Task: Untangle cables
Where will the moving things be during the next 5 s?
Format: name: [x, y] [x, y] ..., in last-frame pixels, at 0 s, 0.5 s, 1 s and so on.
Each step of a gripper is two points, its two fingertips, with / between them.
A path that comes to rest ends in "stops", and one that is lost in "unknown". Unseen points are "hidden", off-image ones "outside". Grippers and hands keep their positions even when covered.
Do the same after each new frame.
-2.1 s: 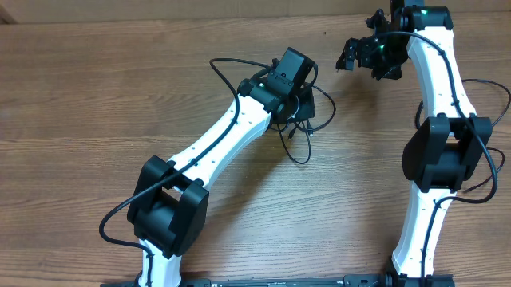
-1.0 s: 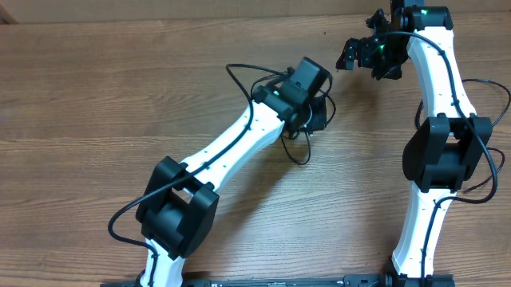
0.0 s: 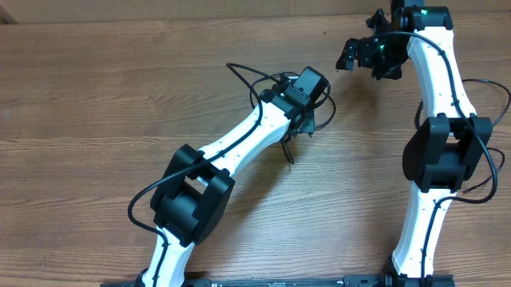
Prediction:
black cable with smooth loop: [284, 112] [283, 100] [265, 93] [260, 95] [254, 97] [252, 98] [252, 98] [252, 98] [249, 89] [246, 77] [247, 70]
black cable with kinks: [297, 106] [297, 106] [297, 106] [296, 107] [294, 108] [294, 108] [294, 108] [294, 108] [296, 104] [299, 98] [299, 95]
robot's left gripper: [294, 119]/[294, 119] [275, 61]/[275, 61] [184, 80]/[184, 80] [163, 105]/[163, 104] [160, 122]/[185, 104] [170, 111]/[201, 87] stops
robot's right gripper: [339, 68]/[370, 74] [339, 68]/[371, 74] [339, 68]/[371, 74] [339, 68]/[371, 74] [339, 63]/[370, 69] [323, 60]/[342, 67] [280, 66]/[300, 72] [270, 75]/[285, 80] [278, 71]/[278, 71] [275, 18]/[275, 18] outside

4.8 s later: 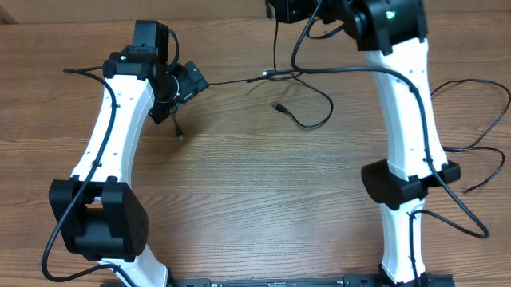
black cable with smooth loop: [244, 70] [252, 70] [259, 70] [275, 106] [267, 139] stops
black cable with kinks: [300, 95] [297, 95] [294, 96] [295, 109] [291, 121] [291, 121] [291, 121] [290, 121] [289, 122] stops
robot's right gripper: outside outside outside outside [313, 32]/[323, 31] [296, 65]/[311, 63] [287, 78]/[301, 76] [292, 83]/[302, 81] [296, 101]/[308, 98] [293, 108]/[301, 106] [288, 111]/[294, 109]

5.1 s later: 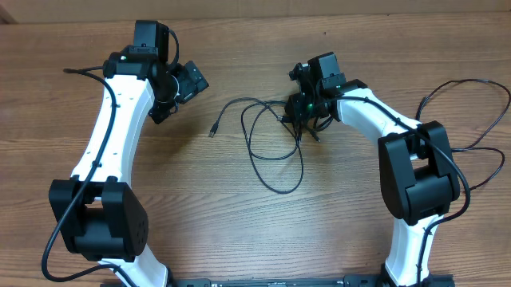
robot's right gripper: [287, 110]/[295, 108] [289, 111]/[300, 106] [297, 111]/[297, 111] [290, 103]/[290, 103] [269, 111]/[274, 109] [280, 86]/[288, 82] [283, 106]/[293, 100] [279, 101]/[288, 93] [283, 97]/[292, 90] [284, 111]/[294, 103] [279, 108]/[294, 95]

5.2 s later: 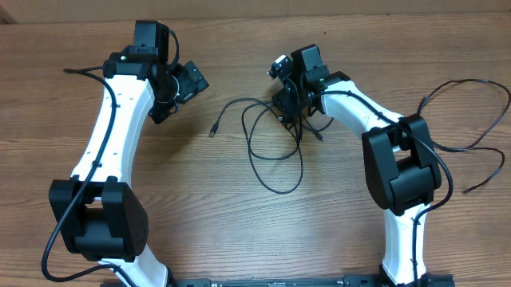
black cable with kinks: [287, 124] [287, 124] [287, 125] [287, 124] [289, 112] [298, 99] [303, 99] stops
robot's right gripper: [277, 104]/[293, 89] [279, 106]/[292, 95] [280, 107]/[291, 97] [283, 102]/[284, 102] [286, 84]/[286, 84] [288, 24]/[288, 24] outside [315, 51]/[332, 48] [298, 78]/[310, 81] [297, 91]/[298, 91] [293, 94]/[303, 102]

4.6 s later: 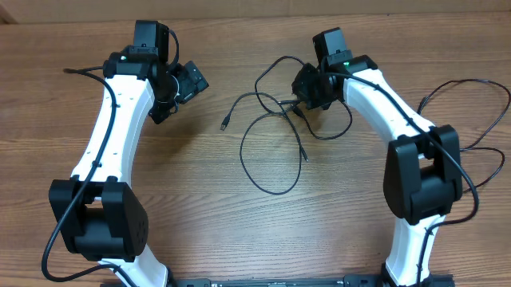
black cable with kinks: [303, 99] [303, 99] [303, 96] [299, 82] [296, 39] [284, 39] [304, 39] [334, 57] [321, 67] [335, 88] [332, 90]
robot's left gripper: [171, 112]/[202, 87] [171, 112]/[202, 87] [171, 112]/[202, 87] [171, 112]/[202, 87] [171, 111]/[202, 87] [171, 112]/[202, 87] [171, 112]/[202, 87] [171, 112]/[202, 87] [171, 112]/[202, 87] [171, 112]/[202, 87] [172, 95]/[202, 71]
robot's right gripper: [295, 94]/[299, 96] [293, 94]/[303, 103] [296, 99]/[297, 100] [292, 66]/[292, 66] outside outside outside outside [328, 15]/[328, 15] [348, 45]/[348, 45] [340, 46]/[340, 46]

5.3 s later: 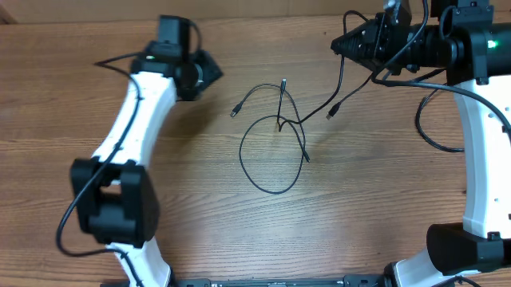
black cable with smooth loop: [271, 140] [271, 140] [271, 140] [272, 143] [272, 145] [271, 147] [267, 152] [266, 156] [265, 160] stops
black cable with kinks: [331, 91] [319, 91] [307, 102] [305, 103] [296, 113] [304, 109] [355, 68] [398, 81] [410, 93] [404, 102] [401, 105]
robot's left gripper: [203, 85]/[219, 71] [243, 94]/[261, 81] [249, 87]/[266, 74] [258, 93]/[267, 84] [277, 74]/[278, 74] [277, 84]/[277, 84] [255, 95]/[255, 94] [254, 101]/[254, 101] [258, 102]/[258, 102] [257, 106]/[258, 106] [257, 106]/[258, 106]
robot's right gripper: [334, 49]/[334, 49] [311, 57]/[311, 57] [286, 75]/[286, 75] [284, 74]/[284, 74] [280, 79]/[280, 79] [269, 82]/[269, 82] [358, 13]/[358, 13] [414, 9]/[414, 9] [439, 41]/[439, 41] [437, 69]/[437, 69] [436, 85]/[436, 85]

